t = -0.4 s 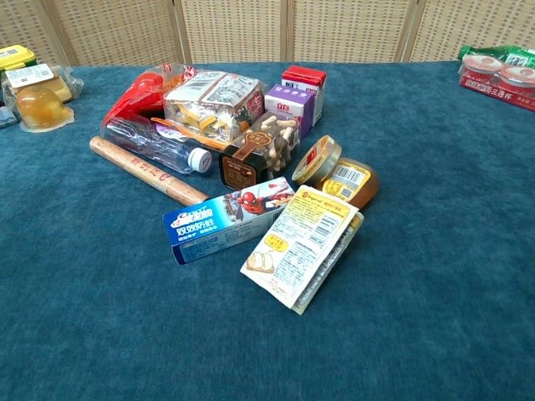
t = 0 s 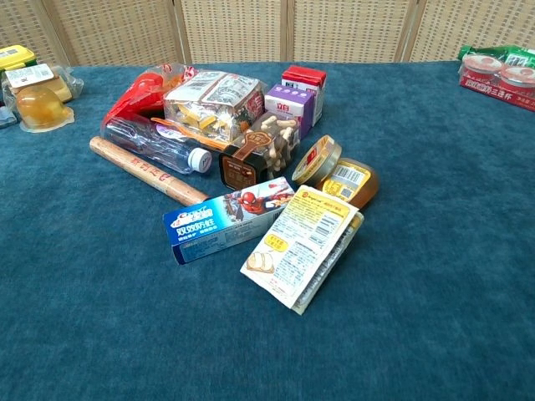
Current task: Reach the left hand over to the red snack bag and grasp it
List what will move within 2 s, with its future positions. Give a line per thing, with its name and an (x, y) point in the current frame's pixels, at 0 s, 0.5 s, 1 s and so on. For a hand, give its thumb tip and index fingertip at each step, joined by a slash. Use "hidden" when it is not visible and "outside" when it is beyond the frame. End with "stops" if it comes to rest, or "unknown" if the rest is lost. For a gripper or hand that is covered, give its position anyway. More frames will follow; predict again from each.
red snack bag: (145, 94) (145, 94) (145, 94) (147, 94) (131, 104)
five-fingered robot hand: outside outside (60, 106)/(118, 38) (105, 115)/(157, 54) (132, 114)/(150, 82)

